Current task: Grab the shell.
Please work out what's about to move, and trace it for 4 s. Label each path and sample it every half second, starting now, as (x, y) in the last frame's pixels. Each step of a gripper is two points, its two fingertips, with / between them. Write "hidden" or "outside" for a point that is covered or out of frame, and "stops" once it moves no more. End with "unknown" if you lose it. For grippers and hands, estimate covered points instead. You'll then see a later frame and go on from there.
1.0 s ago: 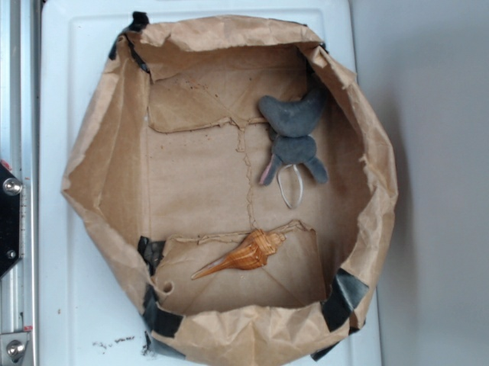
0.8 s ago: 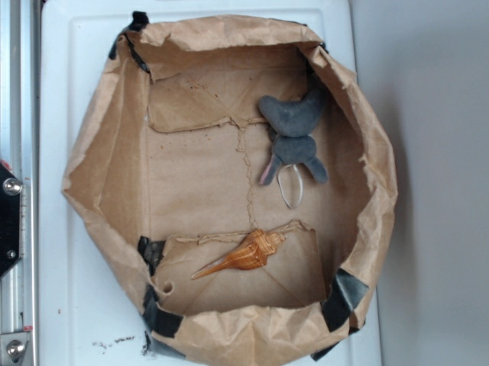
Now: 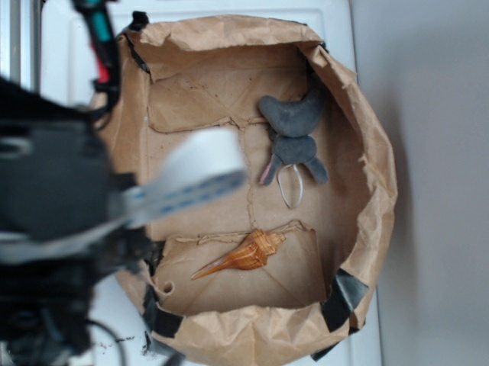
orange spiral seashell: (246, 254) (246, 254) (246, 254) (246, 254) (246, 254) (246, 254) (247, 256) (239, 246) (238, 244)
black robot gripper: (76, 355)/(76, 206) (189, 319)/(183, 177) (264, 268)/(256, 149) (262, 281)/(255, 165) (261, 282)/(254, 166) (261, 283)/(254, 170) (264, 285)/(258, 188) (252, 285)/(249, 208) (250, 283)/(246, 213)

